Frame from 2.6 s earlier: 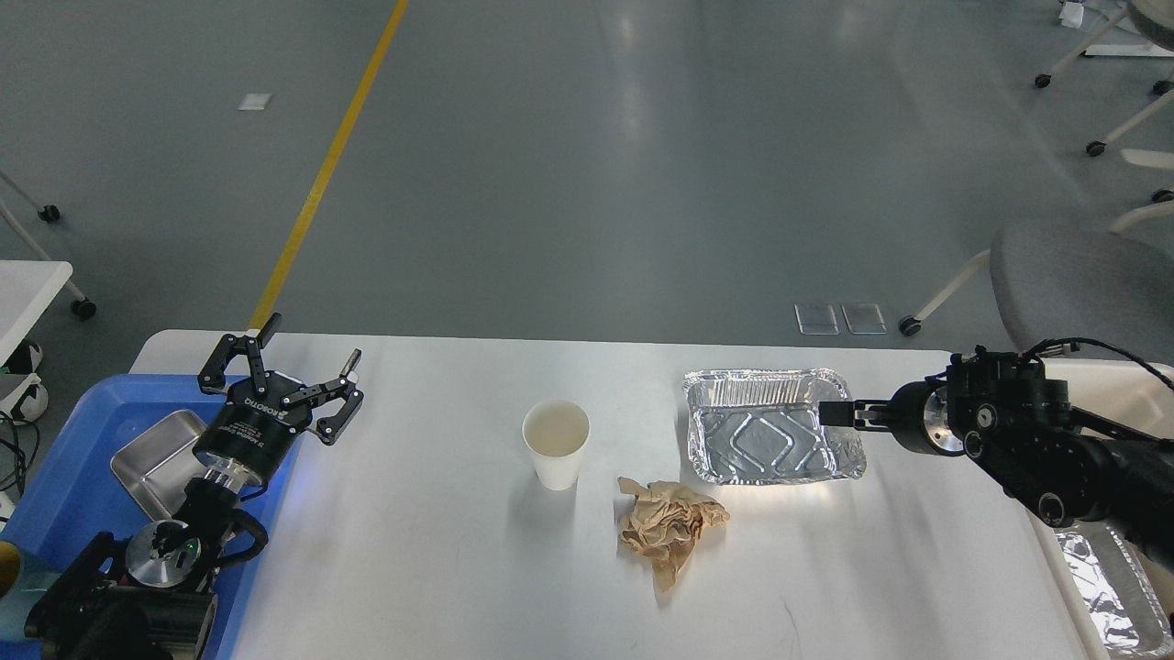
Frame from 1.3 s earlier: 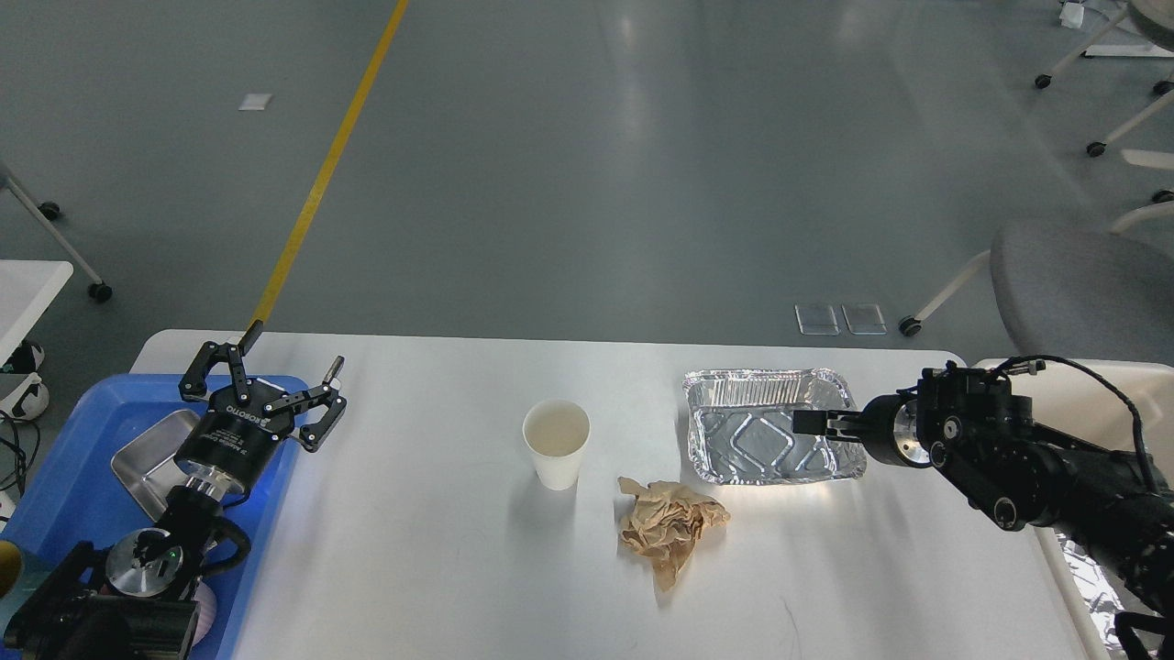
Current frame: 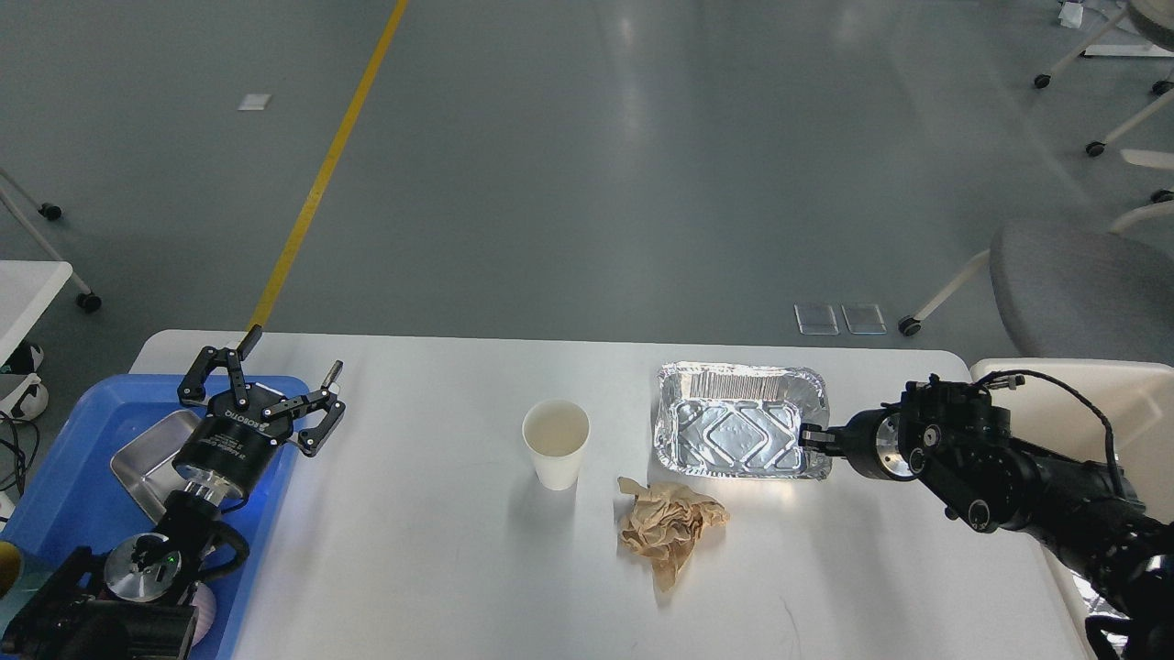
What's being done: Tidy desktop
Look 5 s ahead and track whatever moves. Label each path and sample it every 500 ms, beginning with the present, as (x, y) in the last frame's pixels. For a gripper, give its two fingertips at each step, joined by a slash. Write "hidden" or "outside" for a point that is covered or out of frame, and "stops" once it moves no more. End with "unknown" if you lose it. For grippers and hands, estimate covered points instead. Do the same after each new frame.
aluminium foil tray: (741, 422) (772, 387) (796, 357) (783, 361) (779, 379) (793, 395) (794, 399) (795, 390) (796, 376) stops
robot's left gripper: (271, 327)/(343, 360) (269, 323)/(341, 357) (280, 316)/(351, 351) (276, 320)/(347, 355) (253, 308)/(327, 343) (220, 292)/(298, 325) (125, 251)/(200, 294) (206, 212)/(207, 268) (197, 328)/(160, 374) (52, 366)/outside (46, 321)/outside
robot's right gripper: (803, 439)/(803, 439) (815, 422)/(815, 422) (880, 368)/(880, 368) (829, 379)/(829, 379) (836, 406)/(836, 406) (853, 413)/(853, 413) (854, 421)/(854, 421) (858, 401)/(858, 401) (853, 399)/(853, 399) stops

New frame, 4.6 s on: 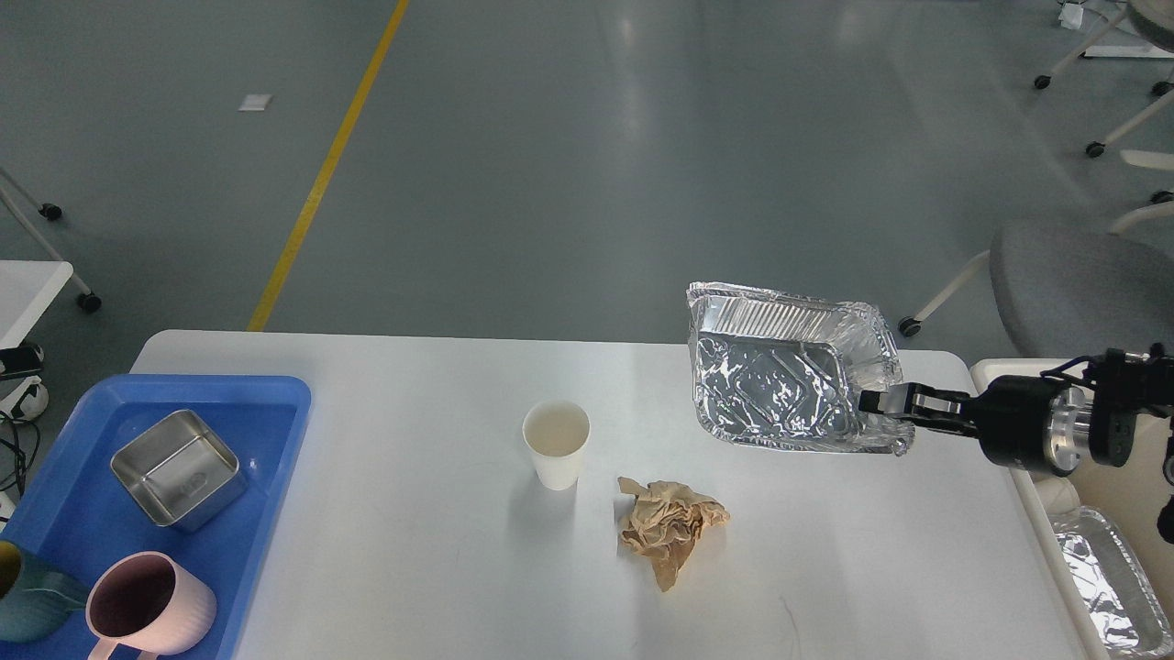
aluminium foil tray: (796, 372) (792, 370) (795, 369) (798, 369) (798, 372) (792, 376) (794, 384) (792, 398) (781, 417) (767, 423) (752, 429)
white paper cup: (556, 444) (556, 444) (556, 444) (556, 444) (556, 444) (556, 444) (558, 440) (506, 423) (446, 382) (560, 348) (675, 314)
robot's left gripper: (43, 358)/outside (112, 305)/(58, 351) (380, 334)/(323, 362) (508, 390)/(448, 410) (559, 413)/(500, 434) (555, 438)/(509, 450) (541, 444)/(541, 444) (513, 430)/(513, 430) (321, 321)/(321, 321) (486, 42)/(486, 42) (673, 241)/(673, 241)
robot's right gripper: (853, 394)/(853, 394) (851, 390)/(851, 390) (855, 386)/(855, 386) (854, 393)/(854, 393) (854, 396)/(854, 396) (851, 400)/(851, 400) (851, 410)/(851, 410) (853, 414)/(853, 414) (832, 444)/(832, 444) (821, 462)/(821, 462) (806, 448)/(806, 448)

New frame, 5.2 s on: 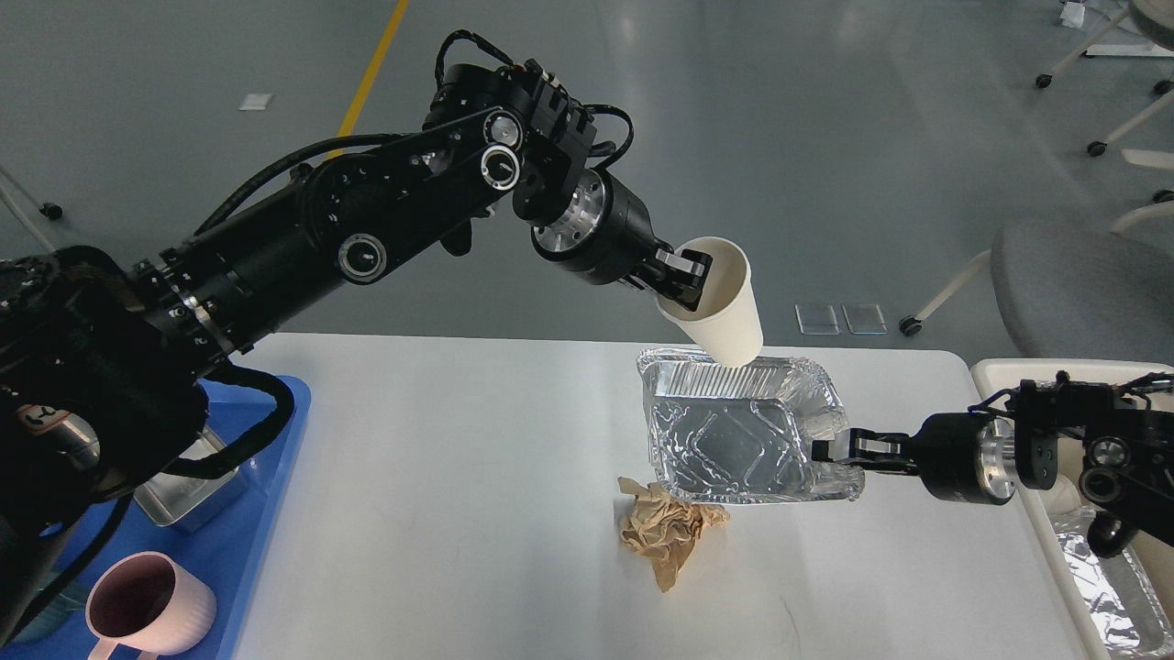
aluminium foil tray: (747, 431) (747, 427) (744, 429) (738, 435) (731, 440) (726, 447) (734, 455) (740, 451) (748, 443) (757, 439) (764, 436)
white paper cup: (715, 302) (727, 378) (735, 402) (745, 386) (776, 394) (798, 409) (807, 416) (814, 412) (822, 403) (831, 400) (837, 398)
robot's left gripper: (693, 288)/(693, 288) (712, 393)/(712, 393) (700, 389)/(700, 389) (747, 370)/(671, 360) (759, 321)/(681, 321) (664, 209)/(591, 230) (493, 168)/(453, 217) (260, 267)/(240, 314) outside outside (336, 342)/(283, 370)
robot's right gripper: (806, 445)/(806, 445) (803, 440)/(803, 440) (799, 442)/(799, 442) (797, 444)/(797, 444) (792, 457)/(792, 457) (784, 461)/(784, 461) (786, 464)/(786, 464) (801, 466)/(801, 466) (805, 456)/(805, 456) (821, 452)/(821, 452) (823, 453)/(823, 453)

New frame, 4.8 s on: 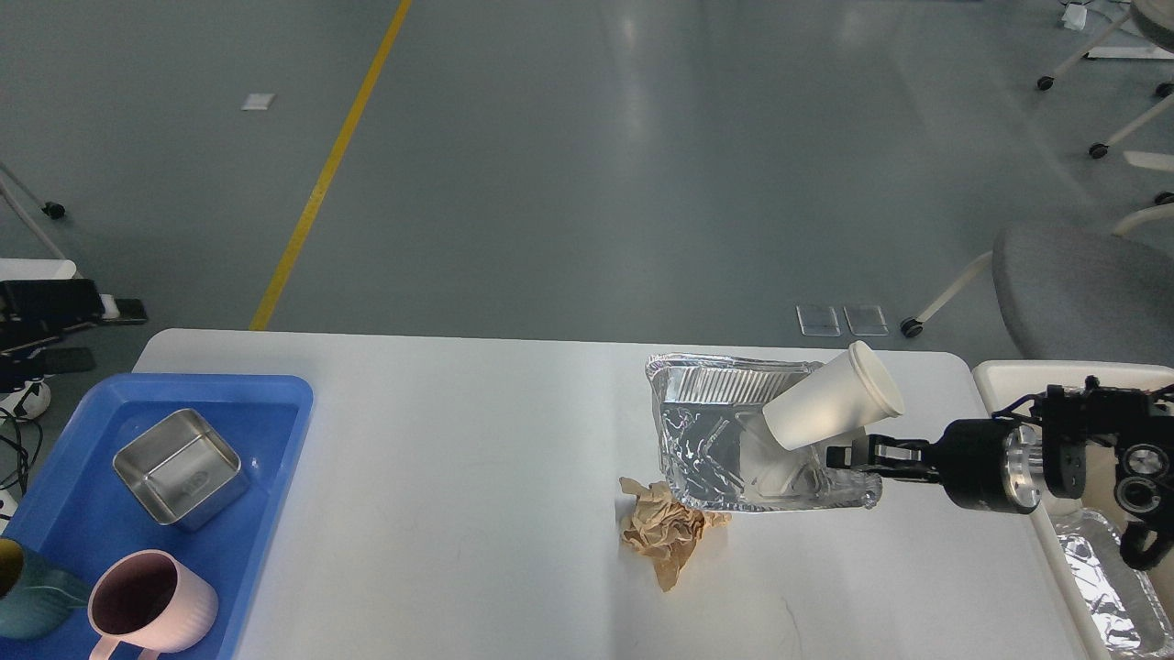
aluminium foil tray: (761, 436) (769, 436) (787, 436) (811, 429) (811, 429) (809, 431) stops
white paper cup: (835, 398) (842, 400) (858, 397) (881, 387) (884, 390) (880, 389) (877, 392) (875, 394) (871, 394) stops
crumpled brown paper: (671, 526) (671, 526) (671, 526) (671, 526) (671, 526) (672, 526) (674, 525) (674, 522) (513, 486) (428, 272) (592, 162)
robot's left gripper: (177, 310)/(125, 350) (531, 424)/(476, 442) (628, 467)/(572, 482) (676, 478)/(619, 489) (680, 512)/(622, 518) (655, 537)/(631, 537) (629, 535)/(629, 535) (639, 521)/(639, 521) (471, 494)/(471, 494) (381, 262)/(381, 262) (560, 154)/(560, 154)
robot's right gripper: (821, 452)/(821, 452) (829, 453)/(829, 453) (848, 452)/(848, 452) (870, 447)/(870, 447) (871, 446)/(871, 446) (869, 447)/(869, 447) stops

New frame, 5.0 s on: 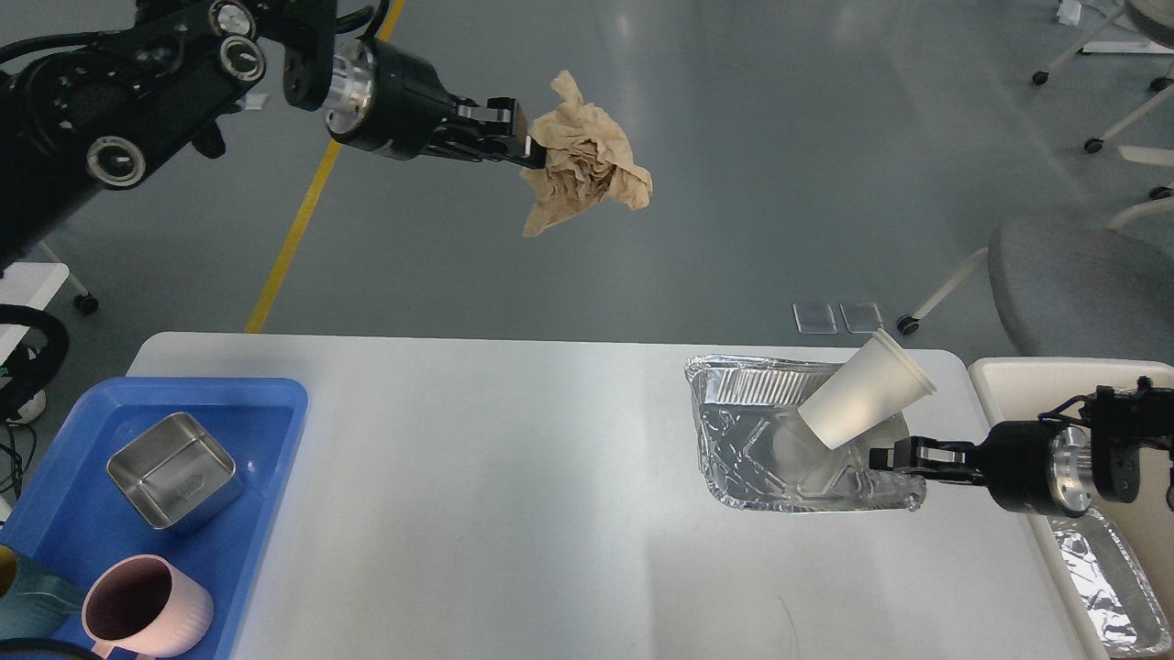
aluminium foil tray: (802, 436) (790, 431) (785, 429) (790, 427) (760, 410) (741, 404) (744, 408) (750, 406) (806, 376) (994, 308) (1082, 362)
white paper cup: (866, 391) (851, 394) (849, 407) (851, 410) (828, 389) (812, 387) (811, 384) (815, 380) (875, 362) (1077, 326) (1147, 392)
crumpled brown paper: (583, 158) (774, 266) (814, 321) (803, 347) (753, 350) (740, 342) (723, 399) (724, 406) (780, 375) (985, 299) (1078, 354)
robot's left gripper: (551, 152)/(551, 152) (758, 259)/(758, 259) (777, 312)/(777, 312) (751, 340)/(751, 340) (706, 342)/(705, 342) (745, 297)/(678, 300) (755, 229)/(683, 252) outside/(659, 58) (305, 42)/(387, 92) (286, 193)/(360, 230) (327, 210)/(392, 253)
robot's right gripper: (863, 452)/(863, 452) (848, 450)/(848, 450) (844, 450)/(844, 450) (849, 448)/(849, 448) (813, 427)/(813, 427) (797, 425)/(797, 425) (805, 427)/(805, 427) (810, 427)/(810, 427) (850, 400)/(850, 400) (1041, 361)/(1041, 361) outside

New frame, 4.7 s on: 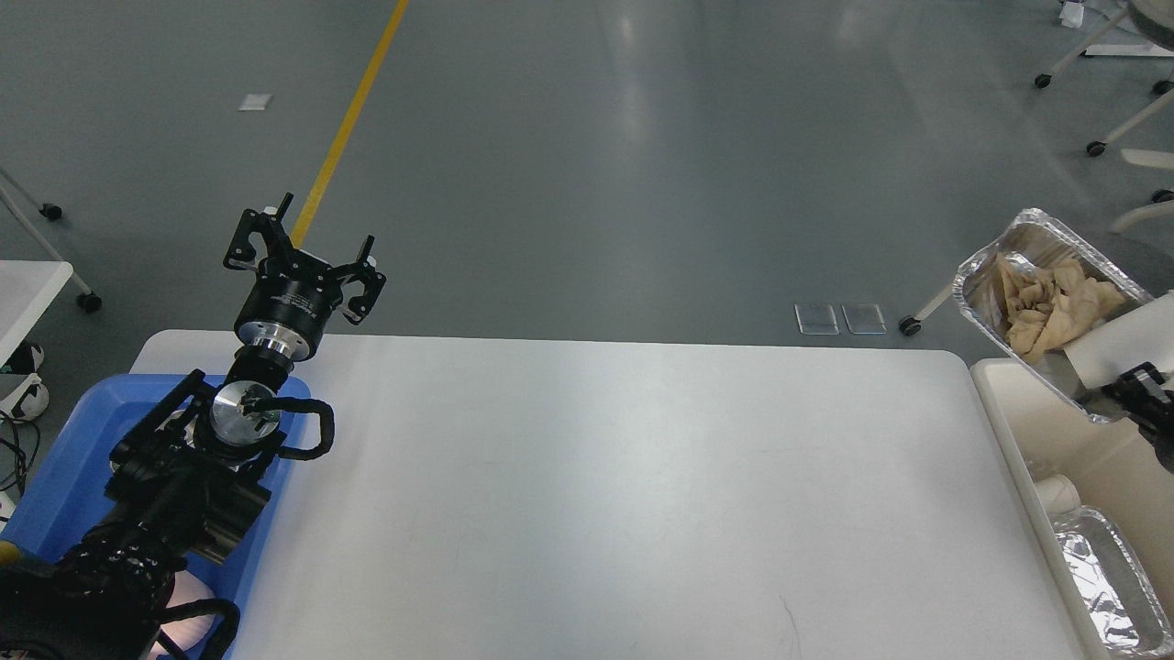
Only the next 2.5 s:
aluminium foil tray: (1060, 313) (1093, 387) (1126, 461) (1122, 556) (1119, 587) hidden
white paper cup: (1137, 339) (1152, 420) (1167, 500) (1140, 561) (1117, 622) hidden
crumpled brown paper: (1055, 304) (1090, 380) (1125, 457) (1086, 526) (1075, 557) hidden
robot's left gripper: (300, 199)/(371, 237) (327, 212)/(392, 255) (330, 227)/(390, 273) (329, 224)/(390, 271) (320, 219)/(381, 266) (312, 211)/(375, 258)
robot's right gripper: (1109, 381)/(1109, 381) outside outside outside (1159, 355)/(1140, 424) (905, 257)/(842, 303)

